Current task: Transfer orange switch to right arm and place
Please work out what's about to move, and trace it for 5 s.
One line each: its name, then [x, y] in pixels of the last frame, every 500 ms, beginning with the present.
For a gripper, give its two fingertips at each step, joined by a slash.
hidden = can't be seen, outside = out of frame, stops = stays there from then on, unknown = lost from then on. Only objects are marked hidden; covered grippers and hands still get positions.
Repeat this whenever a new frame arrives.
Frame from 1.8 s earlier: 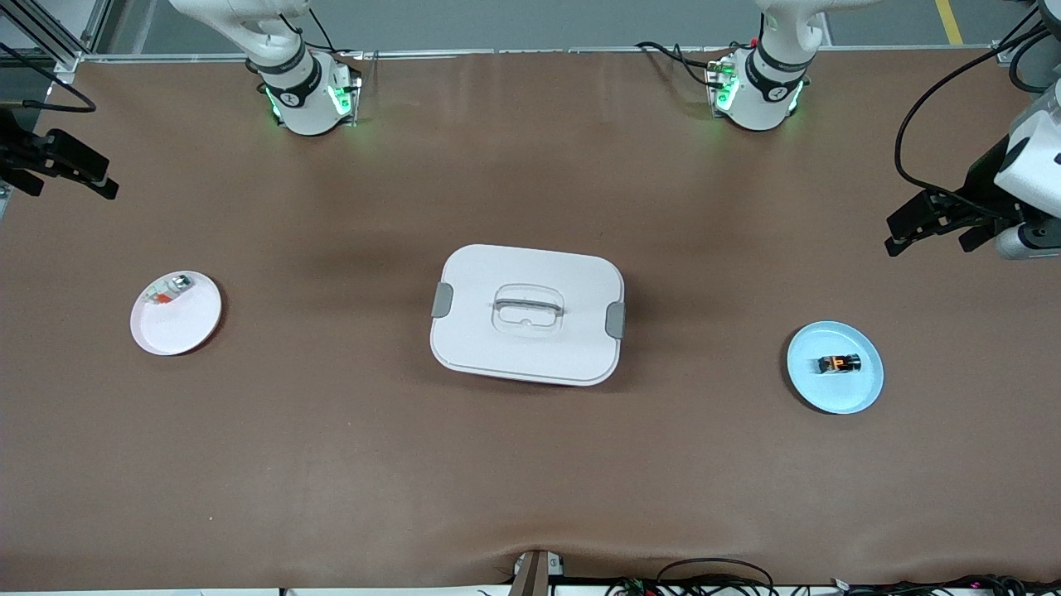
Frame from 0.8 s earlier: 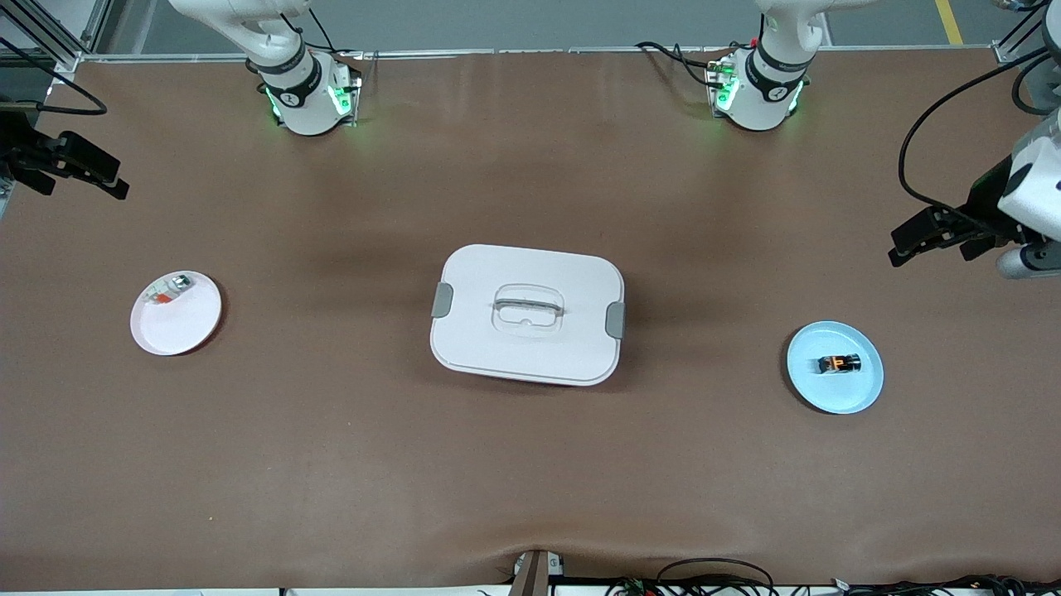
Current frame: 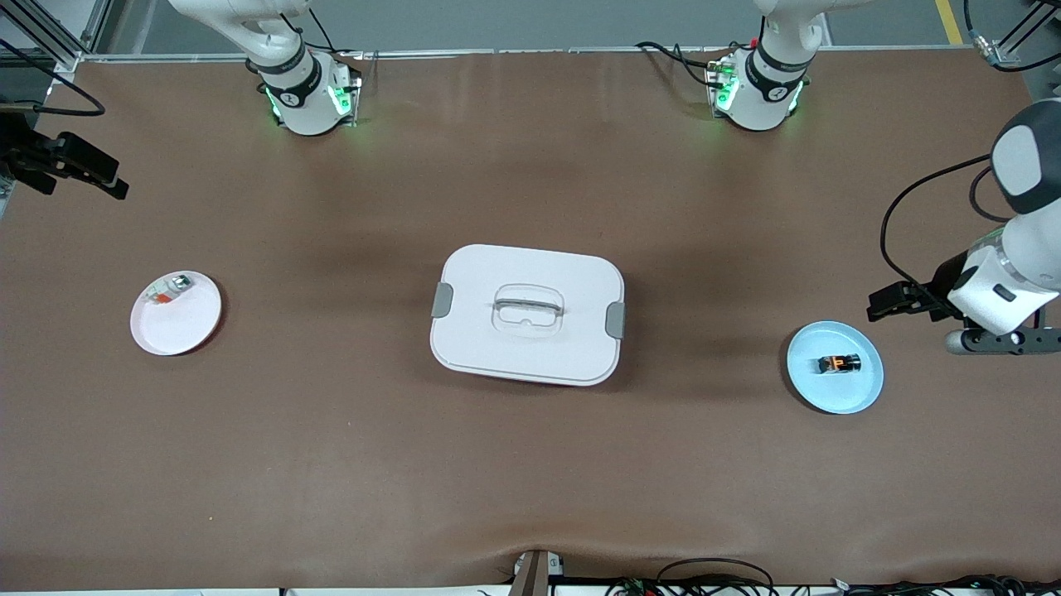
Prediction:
robot's left gripper: [872, 317]/[929, 317] [851, 332]/[905, 333] [828, 345]/[877, 347] [825, 356]/[872, 359] [824, 364]/[869, 361] [819, 363]/[864, 360] [821, 366]/[866, 364] [818, 369]/[863, 367] [823, 370]/[856, 368] [827, 374]/[861, 372] [852, 370]/[889, 366]

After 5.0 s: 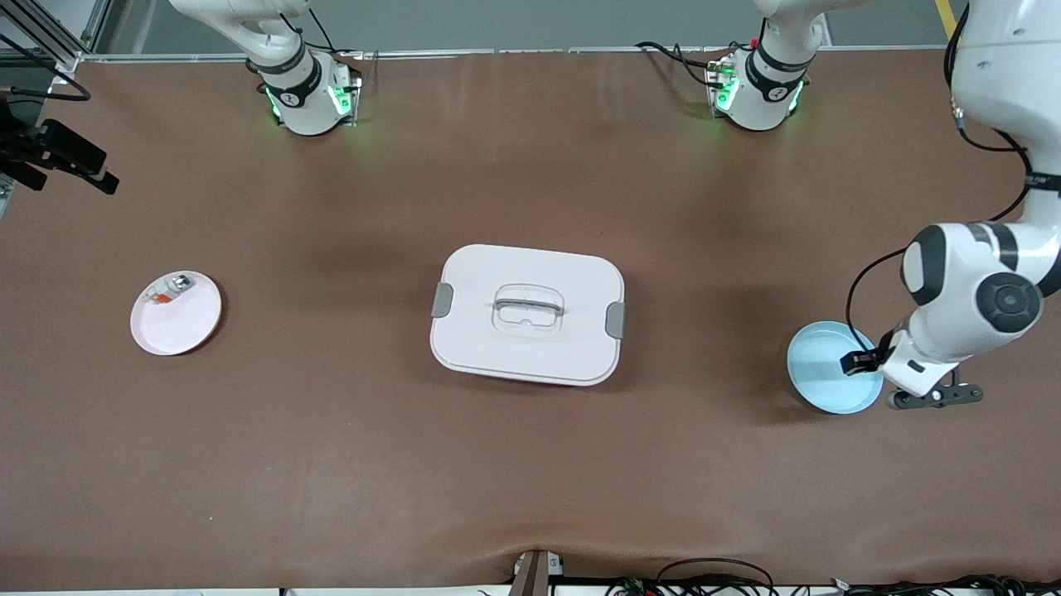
orange and black switch: [859, 363] [847, 343] [765, 321] [659, 288] [538, 244] [501, 235] [477, 231] [454, 227] stops
robot's left gripper: [851, 371]/[888, 367] [834, 347]/[869, 334] [753, 329]/[780, 305] [653, 306]/[670, 274] [529, 270]/[539, 232] [467, 239]/[477, 201] [455, 245]/[461, 205] stops
robot's right gripper: [47, 185]/[114, 188] [60, 209]/[124, 214] [87, 252]/[145, 258] [91, 259]/[149, 263] [164, 266]/[210, 263] [293, 274]/[334, 265] [363, 260]/[395, 250] [396, 243]/[431, 217] [425, 235]/[462, 205] stops

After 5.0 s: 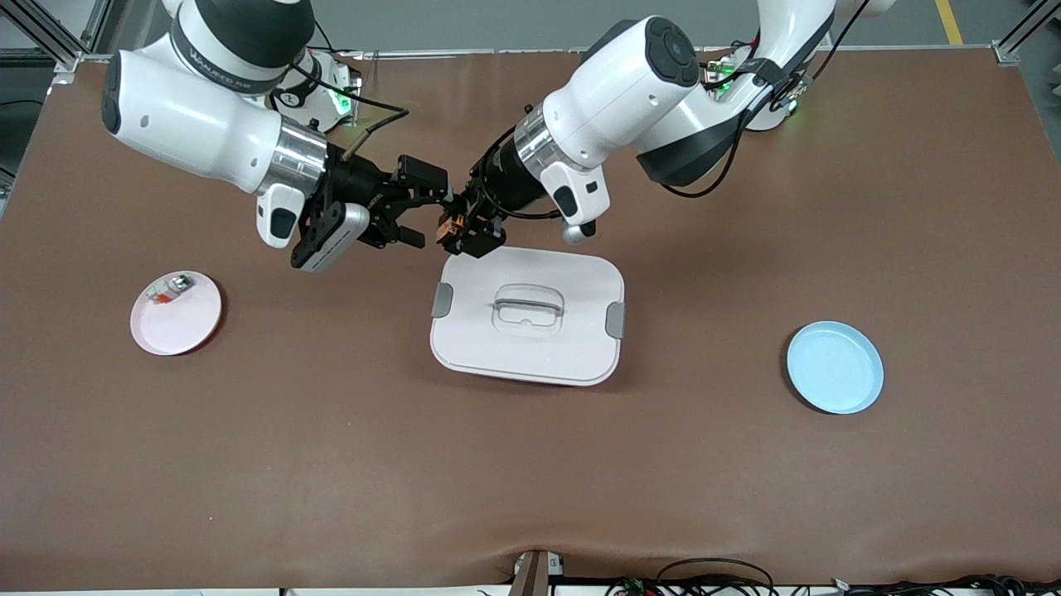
orange and black switch: [449, 228] [449, 228] [448, 229] [440, 234] [407, 247] [338, 270] [259, 291] hidden hidden hidden hidden
robot's left gripper: [450, 249]/[455, 209] [450, 249]/[455, 209] [449, 251]/[454, 212] [448, 251]/[453, 213] [452, 260]/[461, 210] [516, 287]/[519, 234] [557, 271]/[569, 224] [619, 270]/[637, 228] [696, 271]/[722, 232] [754, 265]/[790, 230] [819, 265]/[868, 244]
robot's right gripper: [427, 241]/[466, 209] [443, 253]/[476, 228] [455, 248]/[474, 234] [454, 249]/[473, 234] [411, 271]/[429, 255] [336, 287]/[354, 267] [252, 305]/[267, 283] [211, 316]/[223, 295] [171, 323]/[181, 303] [171, 323]/[178, 303] [167, 328]/[173, 310]

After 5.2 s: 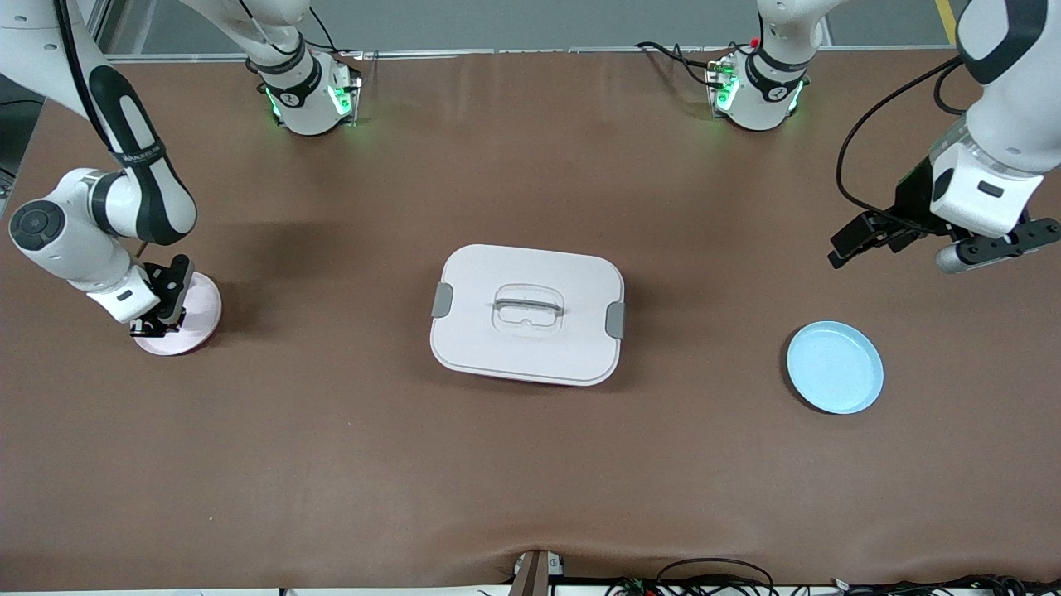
robot's left gripper: [834, 263]/[888, 248] [848, 262]/[906, 250] [859, 270]/[920, 261] [866, 276]/[930, 269] [859, 276]/[924, 269] [863, 275]/[929, 268] [863, 275]/[928, 268] [864, 275]/[929, 268] [880, 277]/[946, 268] [890, 276]/[957, 268] [896, 260]/[963, 253]
robot's right gripper: [170, 330]/[176, 312] [181, 333]/[186, 315] [180, 332]/[185, 314] [183, 331]/[187, 314] [182, 333]/[187, 312] [175, 340]/[186, 301] [167, 332]/[181, 292] [137, 321]/[156, 278] [86, 301]/[114, 256] [67, 278]/[105, 235] [78, 267]/[124, 230]

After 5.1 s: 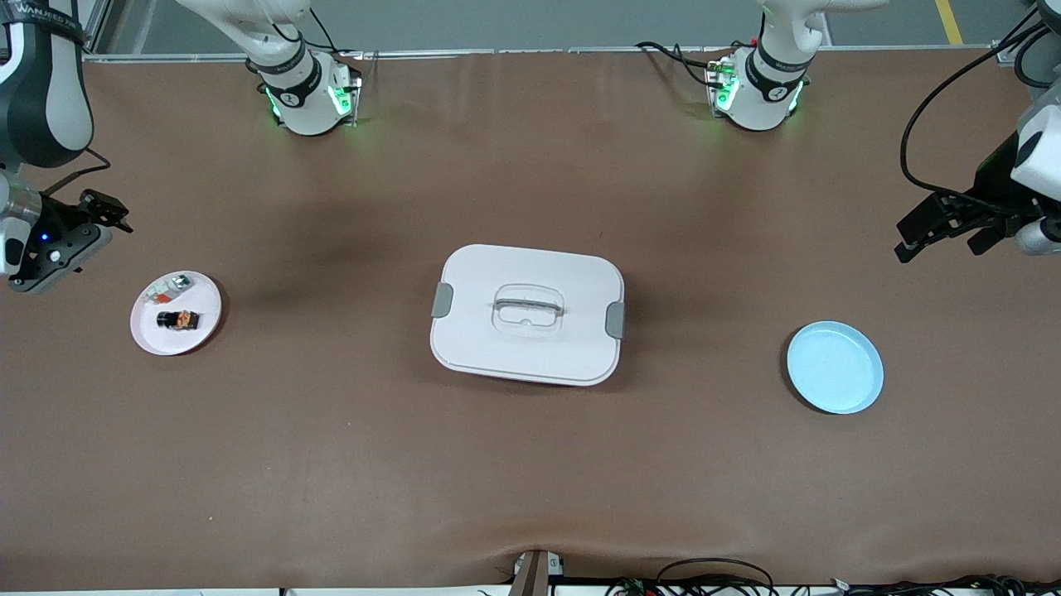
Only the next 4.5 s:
robot's right gripper: [78, 265]/[125, 229] [85, 261]/[135, 230] [103, 250]/[160, 235] [91, 236]/[154, 236] [49, 231]/[117, 232] [53, 227]/[122, 230] [62, 215]/[126, 228] [49, 211]/[118, 216] [51, 204]/[120, 209] [49, 203]/[116, 207]

